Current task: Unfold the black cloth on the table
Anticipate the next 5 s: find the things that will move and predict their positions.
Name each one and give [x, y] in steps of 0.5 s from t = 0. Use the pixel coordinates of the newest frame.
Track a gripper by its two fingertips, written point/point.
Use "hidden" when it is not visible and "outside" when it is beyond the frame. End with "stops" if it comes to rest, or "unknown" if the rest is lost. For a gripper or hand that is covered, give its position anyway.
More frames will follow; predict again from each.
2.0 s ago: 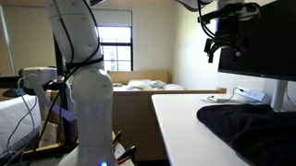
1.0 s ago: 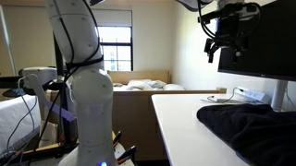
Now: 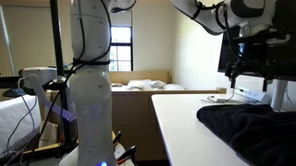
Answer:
black cloth: [257, 129] [257, 129] [257, 129] [256, 129] [255, 130] [256, 129] [262, 129] [268, 126] [271, 115] [276, 104] [278, 103]
black two-finger gripper: [233, 88]/[265, 91] [247, 98]/[282, 104] [247, 104]/[280, 113] [251, 111]/[282, 118] [256, 114]/[275, 118] [262, 113]/[268, 114] [273, 110]/[278, 111] [288, 104]/[292, 105] [292, 77]/[294, 78] [294, 45]/[294, 46] outside

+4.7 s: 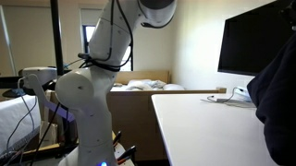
black cloth: [278, 102] [279, 103] [276, 101] [265, 104] [257, 113] [255, 120] [253, 128] [253, 130] stops
black two-finger gripper: [294, 34]/[294, 35] outside [281, 33]/[286, 34] [251, 47]/[256, 47] [230, 61]/[241, 62] [234, 69]/[256, 69] [238, 77]/[271, 76] [252, 86]/[288, 87] [256, 95]/[287, 98] [248, 101]/[272, 107] [249, 102]/[260, 105]

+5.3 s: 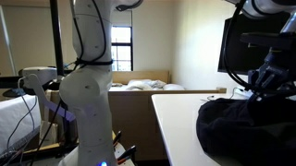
black two-finger gripper: [250, 102]/[254, 104] [247, 86]/[250, 88] [241, 64]/[245, 65] [233, 72]/[241, 78] [242, 75]/[254, 84] [264, 76]/[278, 86] [281, 80]/[294, 90] [280, 92]/[294, 102] [274, 102]/[291, 112] [262, 103]/[277, 111] [262, 100]/[268, 103]

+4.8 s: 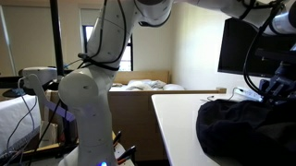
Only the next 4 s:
black cloth: [251, 132] [250, 129] [248, 126] [245, 122] [243, 120] [239, 128] [235, 136] [233, 141] [233, 141]
black two-finger gripper: [263, 103]/[271, 107] [259, 95]/[264, 97] [245, 89]/[250, 91] [230, 83]/[235, 85] [217, 78]/[221, 80] [213, 78]/[220, 81] [210, 78]/[219, 82] [213, 79]/[227, 84] [229, 80]/[256, 86]

